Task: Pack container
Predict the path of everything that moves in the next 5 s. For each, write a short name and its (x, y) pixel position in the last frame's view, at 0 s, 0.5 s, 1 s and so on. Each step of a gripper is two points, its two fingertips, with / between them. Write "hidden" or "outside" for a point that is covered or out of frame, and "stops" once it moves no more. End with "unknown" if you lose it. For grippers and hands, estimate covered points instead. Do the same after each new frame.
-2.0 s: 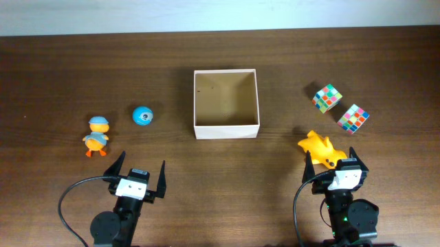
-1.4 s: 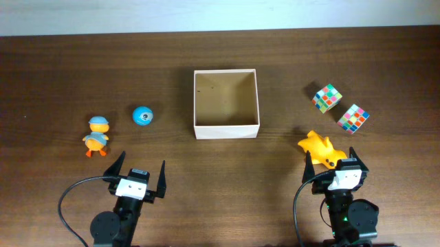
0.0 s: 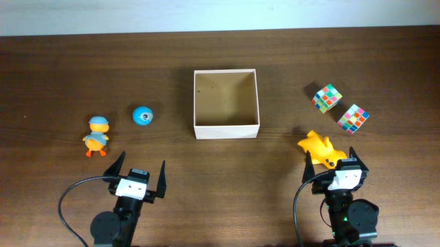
robot's right gripper: (309, 152)/(346, 149) (309, 152)/(346, 149) (344, 148)/(395, 145) (345, 113)/(395, 112) (318, 93)/(358, 101) (342, 101)/(368, 126) (362, 105)/(383, 133) (352, 104)/(373, 128) (338, 100)/(360, 121) (337, 108)/(353, 122) (335, 117)/(350, 130)

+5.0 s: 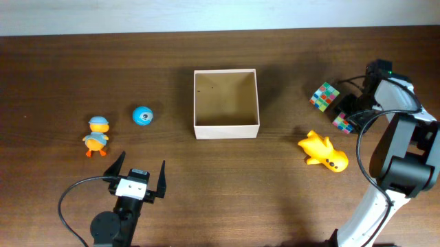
multicoloured puzzle cube: (346, 119) (348, 121) (347, 125) (354, 114) (322, 81) (290, 47) (210, 70) hidden hidden hidden (206, 95)
robot's right gripper: (335, 117)/(350, 130) (336, 120)/(348, 131) (336, 124)/(348, 133) (342, 113)/(357, 121) (332, 76)/(344, 84) (275, 50)/(281, 55) (203, 77)/(216, 75) (196, 76)/(213, 73) (201, 84)/(217, 82) (202, 89)/(217, 88) (198, 88)/(219, 86)

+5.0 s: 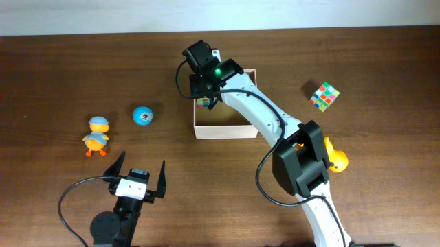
robot's right gripper: (198, 88)/(219, 86) (216, 88)/(234, 87) (241, 60)/(264, 61) (317, 59)/(342, 72) (316, 74)/(337, 91) (321, 82)/(341, 100) (317, 89)/(338, 104) (314, 88)/(335, 102) (312, 94)/(329, 106) (313, 97)/(327, 105) (311, 99)/(326, 106)

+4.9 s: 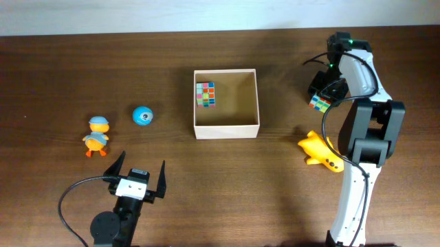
multicoloured puzzle cube: (322, 100) (314, 76) (284, 78) (254, 80) (224, 82) (225, 86) (227, 90) (228, 93) stops
robot's right gripper: (312, 99)/(327, 106) (300, 71)/(314, 77) (270, 45)/(277, 53) (217, 76)/(230, 77) (214, 85)/(231, 81) (218, 86)/(234, 84) (217, 85)/(239, 83) (222, 87)/(238, 86) (237, 84)/(245, 83) (243, 83)/(251, 82) (244, 82)/(252, 81)

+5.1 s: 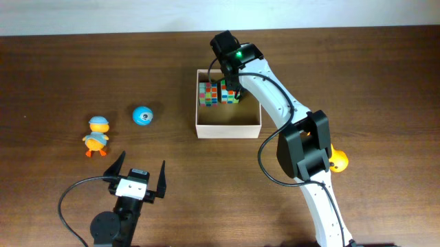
robot's right gripper: (244, 82)/(252, 81) (244, 83)/(250, 82) (240, 81)/(247, 80) (242, 82)/(248, 81) (240, 84)/(246, 83) (237, 85)/(244, 84) (236, 86)/(245, 84) (235, 75)/(246, 73) (250, 56)/(269, 55) (294, 40)/(322, 45) (314, 31)/(353, 38)

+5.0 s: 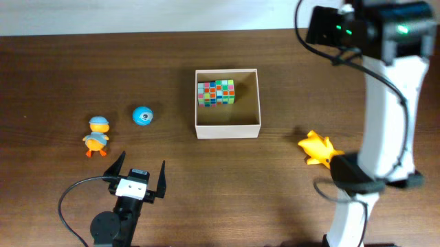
yellow rubber animal toy: (323, 152) (323, 152) (323, 152) (322, 151) (321, 145) (321, 145) (321, 126) (305, 119) (268, 110) (230, 102) (227, 105)
robot's right gripper: (314, 31)/(353, 38) (312, 98)/(349, 104) (312, 134)/(340, 143) (306, 139)/(328, 146) (319, 139)/(319, 139) (320, 138)/(320, 138) (322, 121)/(322, 121) (319, 98)/(319, 98) (262, 84)/(262, 84) (232, 97)/(232, 97) (230, 99)/(230, 99)

